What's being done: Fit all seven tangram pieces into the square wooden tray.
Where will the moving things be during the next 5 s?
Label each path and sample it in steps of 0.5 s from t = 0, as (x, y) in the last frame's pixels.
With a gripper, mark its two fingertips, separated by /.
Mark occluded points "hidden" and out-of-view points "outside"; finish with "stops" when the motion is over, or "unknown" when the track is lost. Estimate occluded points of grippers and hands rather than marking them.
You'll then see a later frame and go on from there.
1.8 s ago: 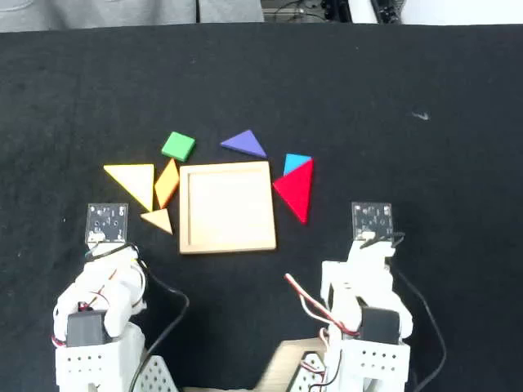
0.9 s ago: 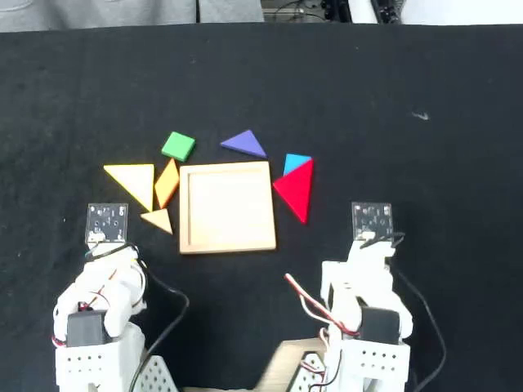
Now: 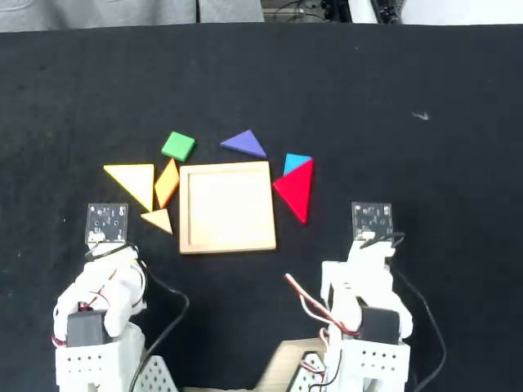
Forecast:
left gripper: (117, 263)/(122, 264) (117, 263)/(122, 264) (114, 247)/(119, 248) (97, 219)/(102, 220) (90, 185)/(95, 186) (93, 164)/(98, 164) (106, 183)/(111, 183) (104, 195)/(108, 194) (100, 200)/(104, 198) stops
right gripper: (357, 261)/(362, 261) (357, 261)/(362, 261) (357, 255)/(361, 255) (351, 212)/(357, 212) (355, 177)/(361, 177) (346, 169)/(352, 168) (342, 161)/(348, 160) (308, 173)/(317, 171) (279, 185)/(297, 181) (276, 186)/(308, 184) (274, 189)/(312, 186)

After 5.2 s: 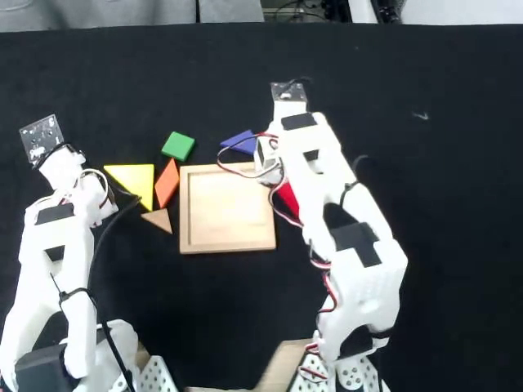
large red triangle: (297, 189) (301, 189) (305, 190) (308, 190) (310, 189) (307, 177) (288, 160) (252, 193) (222, 222) (221, 227) (221, 232)
left gripper: (100, 200)/(104, 198) (100, 200)/(104, 198) (100, 200)/(104, 198) (100, 200)/(104, 198) (100, 200)/(104, 198) (101, 201)/(105, 198) (99, 203)/(103, 200) (89, 211)/(93, 208) (82, 217)/(86, 214) stops
right gripper: (273, 190)/(312, 187) (284, 190)/(313, 188) (295, 189)/(313, 189) (302, 188)/(315, 189) (304, 186)/(316, 188) (302, 176)/(314, 175) (288, 166)/(297, 159) (254, 199)/(256, 190) (226, 226)/(222, 216) (225, 230)/(222, 219) (224, 234)/(222, 223)

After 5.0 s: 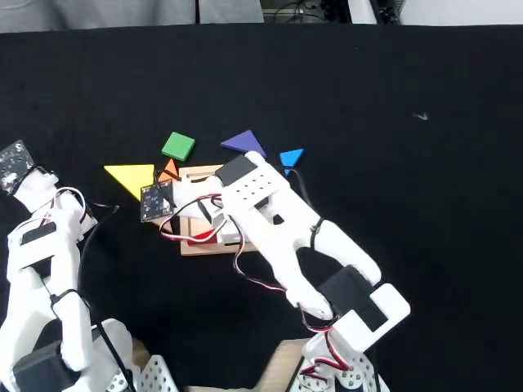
left gripper: (83, 217)/(87, 214) (83, 217)/(87, 214) (83, 217)/(87, 214) (83, 217)/(87, 214) (83, 217)/(87, 214) (83, 217)/(87, 214) (83, 217)/(87, 214) (83, 217)/(87, 214) (86, 216)/(90, 212) (100, 204)/(105, 202) (112, 186)/(121, 181)
right gripper: (224, 234)/(222, 223) (225, 235)/(223, 223) (227, 235)/(224, 224) (228, 235)/(225, 223) (228, 236)/(224, 218) (229, 236)/(224, 214) (230, 223)/(230, 209) (230, 213)/(234, 206) (234, 210)/(237, 204) (261, 188)/(265, 184) (305, 211)/(310, 209)

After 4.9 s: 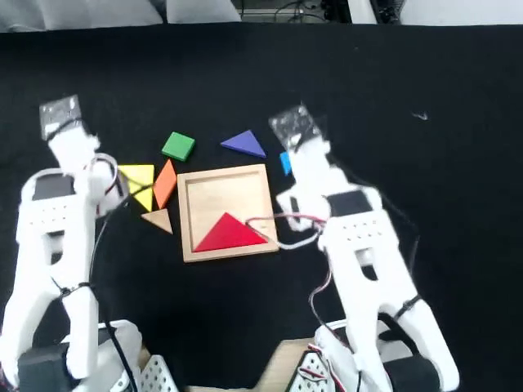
left gripper: (110, 186)/(115, 184) (120, 188)/(144, 169) (128, 189)/(166, 157) (126, 190)/(161, 160) (123, 191)/(156, 163) (122, 189)/(154, 164) (125, 174)/(166, 156) (127, 177)/(164, 161) (128, 180)/(159, 168) (128, 185)/(149, 178) (127, 190)/(139, 189)
right gripper: (305, 209)/(311, 207) (304, 220)/(310, 217) (303, 228)/(309, 226) stops

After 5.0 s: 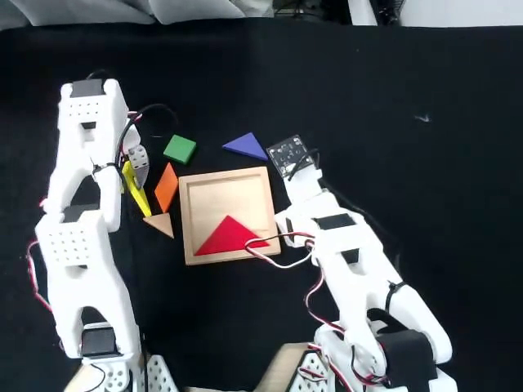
large yellow triangle: (135, 186) (130, 186) (183, 186) (194, 199) (194, 207) (194, 216) (194, 224) (198, 222) (202, 221) stops
left gripper: (127, 190)/(139, 189) (125, 189)/(136, 187) (178, 187)/(190, 188) (186, 201)/(199, 202) (187, 208)/(199, 209) (187, 216)/(199, 216) (187, 223)/(199, 223) (199, 216)/(220, 217) (211, 210)/(241, 211) (219, 204)/(256, 206) (212, 202)/(248, 204)
right gripper: (302, 229)/(308, 227) (302, 229)/(308, 227) (302, 229)/(308, 227) (302, 229)/(308, 227) (302, 229)/(308, 227) (302, 229)/(308, 227) (302, 229)/(308, 227) (305, 229)/(311, 226) (308, 228)/(314, 225) (311, 226)/(317, 224) (313, 224)/(318, 222)

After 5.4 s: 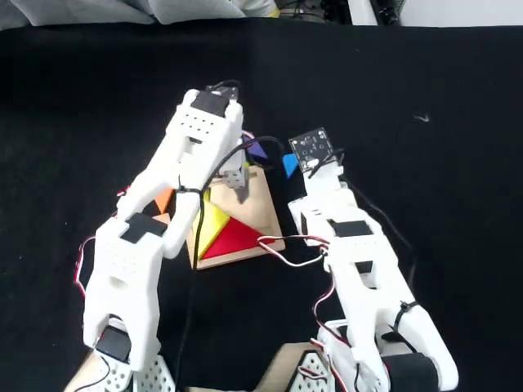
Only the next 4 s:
large red triangle: (234, 240) (234, 240) (234, 240) (234, 240) (234, 240) (229, 245) (211, 261) stops
large yellow triangle: (204, 220) (204, 219) (203, 219) (203, 219) (202, 219) (199, 223) (186, 238) stops
square wooden tray: (230, 217) (230, 217) (230, 217) (230, 217) (229, 217) (225, 222) (212, 237) stops
left gripper: (207, 201)/(242, 203) (209, 209)/(236, 216) (219, 216)/(234, 223) (228, 220)/(234, 226) (230, 212)/(236, 217) (227, 217)/(232, 222) (218, 229)/(224, 235) (164, 154)/(172, 157) (95, 161)/(102, 159)
right gripper: (314, 221)/(320, 220) (314, 221)/(320, 220) (314, 221)/(320, 220) (315, 221)/(321, 220) (317, 220)/(323, 219) (317, 220)/(323, 219) (317, 220)/(323, 219) (318, 220)/(323, 218) (322, 208)/(328, 206)

